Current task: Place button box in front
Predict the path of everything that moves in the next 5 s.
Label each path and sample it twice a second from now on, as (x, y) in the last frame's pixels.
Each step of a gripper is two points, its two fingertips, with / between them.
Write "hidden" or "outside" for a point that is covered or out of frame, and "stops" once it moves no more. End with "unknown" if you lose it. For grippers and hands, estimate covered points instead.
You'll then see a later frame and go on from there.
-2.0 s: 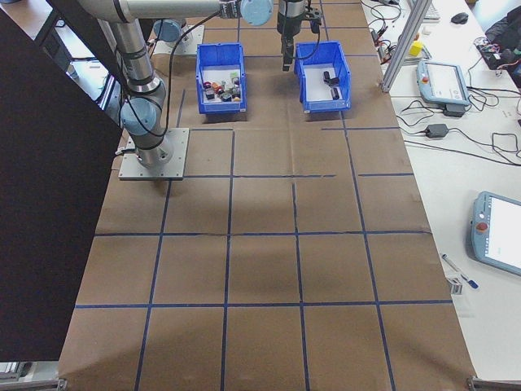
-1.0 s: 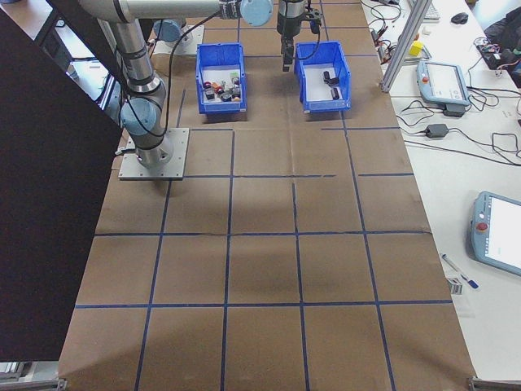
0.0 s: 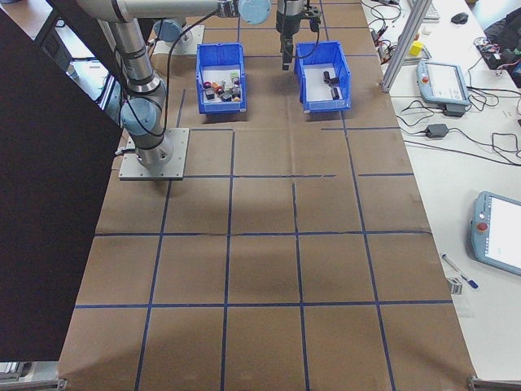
left gripper: outside outside outside outside outside (224, 18)/(224, 26) (221, 24)/(222, 32) (212, 36)/(219, 43) (197, 51)/(217, 54) (193, 57)/(215, 60) (192, 61)/(212, 63)
right gripper: (285, 70)/(285, 58) (287, 69)/(284, 56) (292, 67)/(283, 55) (299, 61)/(285, 51) (306, 53)/(287, 47) (312, 45)/(290, 42) (315, 46)/(291, 46) (315, 55)/(292, 55) (314, 65)/(292, 65) (313, 65)/(297, 65) (313, 62)/(302, 62)

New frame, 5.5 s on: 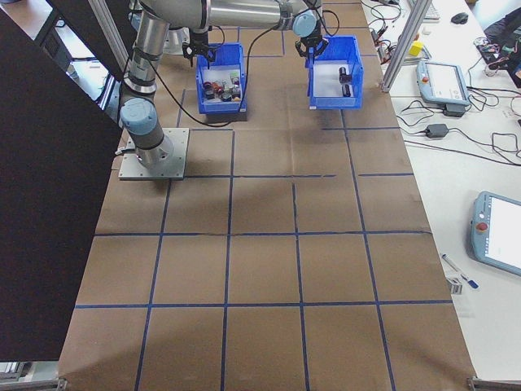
blue bin with colored buttons: (221, 78) (222, 78) (227, 76) (244, 70) (261, 64) (278, 62) (297, 64) (316, 67) (324, 71) (324, 75) (325, 78)
blue bin with black parts: (335, 72) (346, 83) (350, 94) (337, 104) (324, 114) (314, 123) (308, 129) (303, 135) (299, 138) (297, 139) (294, 139)
left gripper: (190, 66)/(209, 67) (196, 68)/(206, 69) (204, 68)/(208, 68) (220, 60)/(224, 60) (235, 53)/(239, 53) (252, 50)/(256, 50) (272, 54)/(276, 54) (291, 57)/(296, 57) (299, 61)/(304, 61) (300, 64)/(305, 64) (301, 67)/(307, 67)
right gripper: (313, 59)/(309, 59) (322, 70)/(318, 70) (325, 80)/(321, 80) (311, 90)/(307, 90) (297, 100)/(292, 100) (286, 109)/(282, 109) (281, 115)/(277, 115) (275, 121)/(271, 121) (272, 124)/(268, 124) stops

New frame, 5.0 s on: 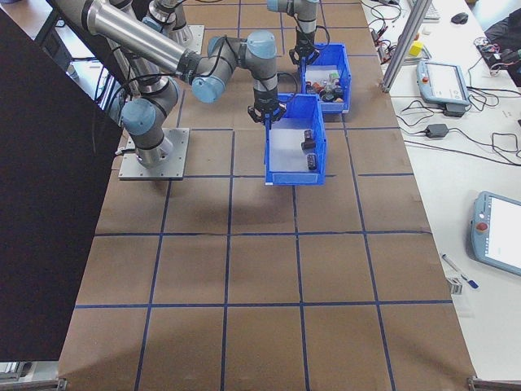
blue bin with black parts: (295, 139) (282, 136) (270, 131) (259, 120) (252, 109) (253, 100) (254, 91) stops
left gripper: (301, 68)/(306, 68) (298, 59)/(313, 59) (294, 47)/(314, 47) (290, 23)/(299, 27) (287, 7)/(288, 14) outside outside outside outside outside outside
right gripper: (269, 125)/(265, 125) (257, 121)/(252, 121) (245, 116)/(241, 116) (235, 105)/(231, 105) (229, 95)/(225, 95) (230, 86)/(226, 86) (232, 78)/(228, 78) (233, 75)/(228, 75) (235, 73)/(229, 73) (240, 72)/(231, 71) (250, 71)/(235, 68)

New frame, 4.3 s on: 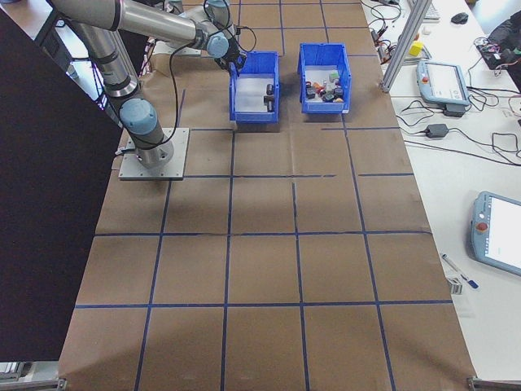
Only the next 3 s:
right gripper: (235, 72)/(230, 72) (245, 71)/(233, 70) (256, 70)/(237, 67) (265, 72)/(248, 64) (273, 76)/(266, 62) (281, 75)/(279, 62) (280, 73)/(279, 60)

